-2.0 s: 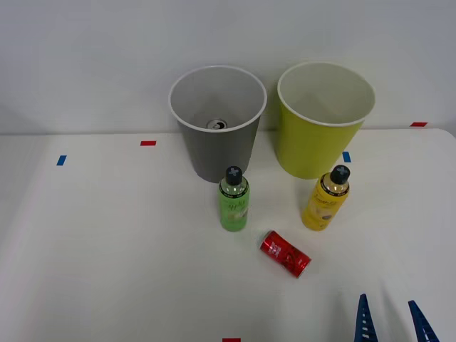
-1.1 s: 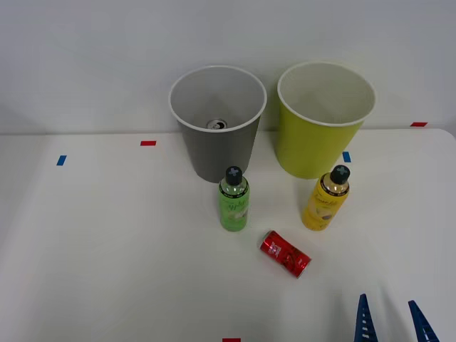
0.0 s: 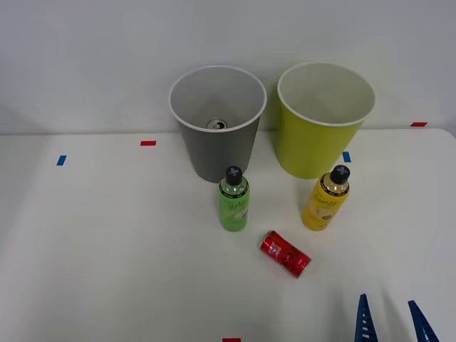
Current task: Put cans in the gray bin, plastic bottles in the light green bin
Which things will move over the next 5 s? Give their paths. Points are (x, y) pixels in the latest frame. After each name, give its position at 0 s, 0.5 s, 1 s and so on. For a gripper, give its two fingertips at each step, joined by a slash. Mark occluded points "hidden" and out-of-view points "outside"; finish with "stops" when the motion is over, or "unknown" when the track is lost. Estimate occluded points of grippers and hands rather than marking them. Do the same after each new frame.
robot's right gripper: (366, 298)/(410, 304) (366, 298)/(410, 304) (366, 298)/(410, 304) (363, 296)/(407, 300) (355, 282)/(415, 285) (349, 262)/(404, 263) (335, 230)/(385, 229) (322, 204)/(369, 203) (309, 191)/(354, 188) (305, 186)/(349, 183) (302, 182)/(346, 179)

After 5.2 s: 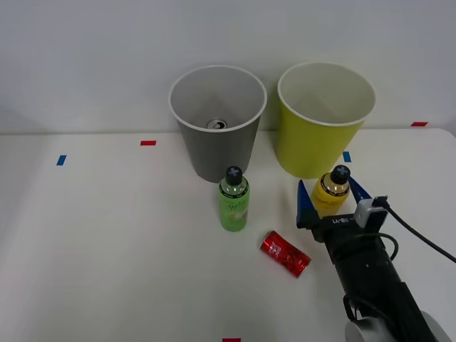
yellow plastic bottle: (326, 200) (327, 201) (330, 203) (350, 206) (368, 164) (372, 100) (370, 42) (343, 25) (337, 26) (328, 45) (311, 113)
robot's right gripper: (303, 182)/(347, 179) (318, 182)/(332, 180) (322, 181)/(331, 181) (345, 185)/(355, 184) (375, 147)/(384, 147) (395, 64)/(403, 66) (377, 8)/(385, 13) outside/(354, 0) outside outside/(343, 1) (318, 11)/(349, 19)

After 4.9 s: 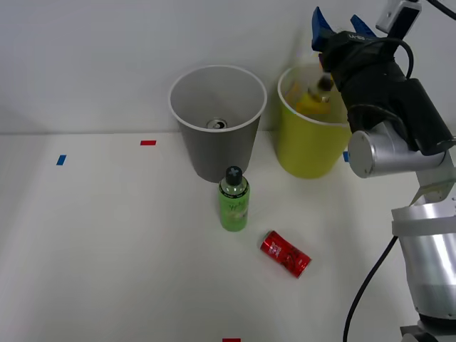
yellow plastic bottle: (312, 107) (307, 131) (310, 129) stops
robot's right gripper: (320, 10)/(352, 17) (314, 8)/(346, 17) (333, 19)/(366, 28) (396, 78)/(433, 86) (424, 151)/outside (420, 204)/outside (409, 230)/(449, 243) (389, 245)/(420, 256) (352, 268)/(381, 272) (344, 277)/(373, 279) (345, 283)/(375, 283)

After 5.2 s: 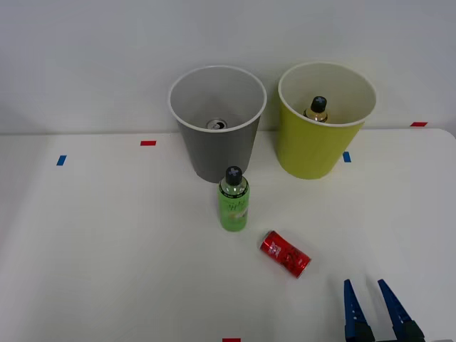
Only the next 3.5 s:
robot's right gripper: (350, 283)/(379, 283) (359, 285)/(389, 286) (372, 300)/(405, 302) (375, 301)/(409, 302) stops

